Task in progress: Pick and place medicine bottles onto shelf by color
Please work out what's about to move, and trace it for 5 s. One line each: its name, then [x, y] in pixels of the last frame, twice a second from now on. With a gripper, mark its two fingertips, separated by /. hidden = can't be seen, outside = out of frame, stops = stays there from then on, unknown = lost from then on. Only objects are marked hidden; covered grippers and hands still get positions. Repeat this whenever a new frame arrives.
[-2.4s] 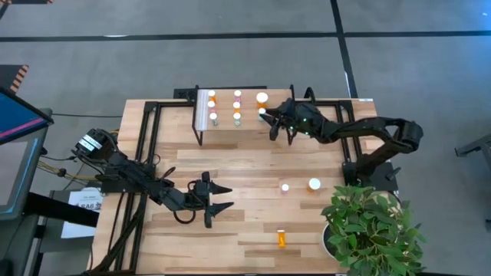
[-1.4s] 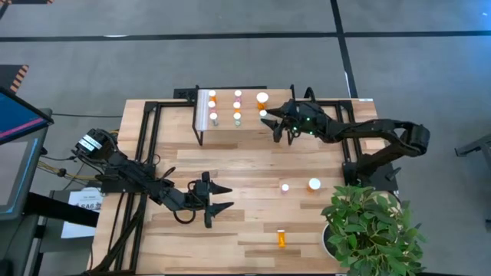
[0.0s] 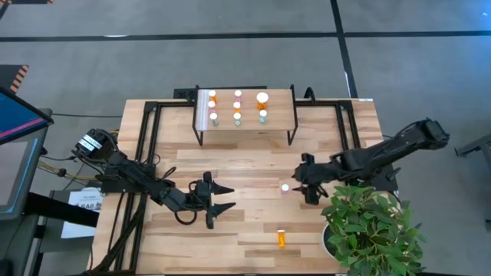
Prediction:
large orange pill bottle: hidden hidden hidden [313, 186] [309, 184] [303, 189] [282, 217] [276, 224] stops
robot's left gripper: [235, 191]/[236, 203] [234, 191]/[236, 203] [236, 186]/[238, 198] [236, 188]/[238, 199] [236, 188]/[238, 199] [236, 188]/[238, 200] [237, 191]/[238, 202] [249, 207]/[248, 220] [261, 219]/[260, 232] stops
robot's right gripper: [293, 190]/[293, 177] [308, 184]/[310, 172] [319, 190]/[319, 178] [316, 187]/[317, 176] [313, 185]/[314, 174] [311, 182]/[312, 173] [305, 170]/[306, 163] [297, 192]/[297, 184] [288, 215]/[288, 202] [283, 224]/[283, 207] [282, 201]/[284, 184]

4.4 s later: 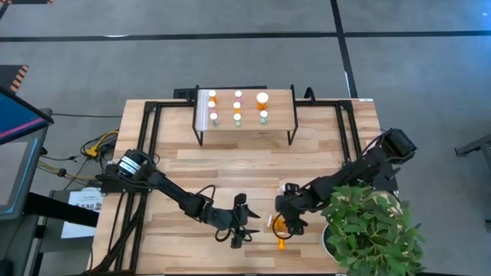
small pink pill bottle: [285, 189] hidden hidden [285, 189] hidden hidden [282, 186] [283, 140] [284, 107] hidden hidden
robot's right gripper: [283, 223]/[283, 207] [282, 205]/[284, 188] [284, 190]/[286, 175] [285, 192]/[288, 177] [282, 193]/[284, 180] [283, 191]/[284, 183] [281, 189]/[282, 182] [281, 144]/[283, 137] [282, 102]/[285, 96] [280, 100]/[284, 95] [277, 103]/[282, 97]

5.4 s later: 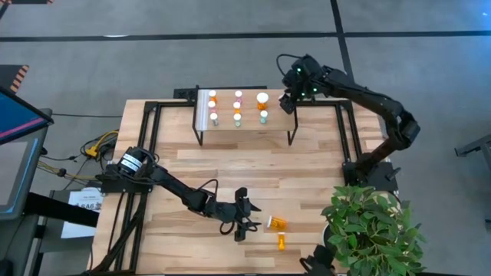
large orange pill bottle: [277, 222] [277, 222] [277, 222] [279, 222] [280, 221] [281, 221] [282, 223] [272, 213] hidden hidden [243, 200]
robot's left gripper: [261, 211]/[261, 223] [260, 211]/[261, 223] [263, 215]/[263, 227] [272, 213]/[272, 228] [274, 210]/[273, 225] [276, 212]/[274, 224] [282, 219]/[279, 229] [272, 208]/[270, 219] [253, 190]/[252, 201] [253, 188]/[254, 199] [248, 194]/[250, 204]
robot's right gripper: [279, 101]/[285, 93] [295, 121]/[299, 112] [300, 178]/[301, 165] [297, 191]/[297, 178] [294, 194]/[295, 180] [293, 194]/[294, 180] [292, 195]/[293, 181] [288, 197]/[288, 183] [273, 195]/[272, 182] [263, 195]/[263, 183] [264, 194]/[264, 182]

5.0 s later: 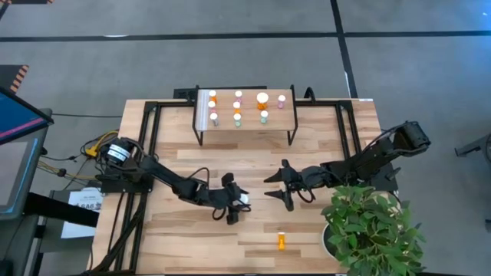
robot's left gripper: [248, 194]/[250, 204] [247, 192]/[250, 207] [237, 192]/[240, 207] [231, 196]/[234, 209] [238, 194]/[242, 207] [239, 195]/[242, 208] [212, 190]/[215, 204] [197, 181]/[196, 195] stops
robot's right gripper: [264, 194]/[264, 182] [263, 193]/[263, 181] [264, 194]/[264, 182] [264, 194]/[264, 182] [263, 192]/[264, 181] [261, 194]/[263, 178] [257, 203]/[258, 187] [255, 218]/[249, 199] [249, 206]/[249, 187] [239, 208]/[239, 190] [238, 209]/[238, 192]

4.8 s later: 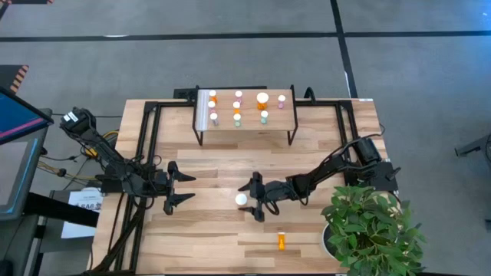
large orange pill bottle: [241, 200] [242, 198] [243, 196] [256, 168] [275, 129] [283, 114] stops
robot's right gripper: [238, 209]/[238, 191] [239, 207]/[239, 194] [239, 205]/[239, 195] [253, 173]/[254, 161] [273, 128]/[278, 118] [281, 114]/[287, 106] [277, 114]/[283, 107] [277, 113]/[284, 106] [277, 116]/[284, 108] [276, 110]/[286, 99] [299, 143]/[301, 128]

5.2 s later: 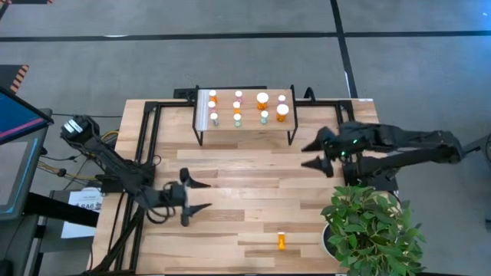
leafy potted plant: [371, 232] [371, 232] [372, 234] [371, 232] [371, 232] [371, 232] [371, 232] [371, 232] [376, 232] [383, 232] [381, 232]
robot's left gripper: [210, 186]/[210, 202] [225, 197]/[225, 215] [226, 193]/[227, 210] stops
robot's right gripper: [301, 163]/[302, 150] [300, 193]/[305, 179] [286, 219]/[295, 208] [283, 242]/[290, 231] [275, 239]/[283, 229] [277, 238]/[284, 230] [279, 237]/[284, 231] [277, 234]/[279, 231] [293, 232]/[292, 228] [296, 240]/[292, 234] [294, 238]/[285, 228]

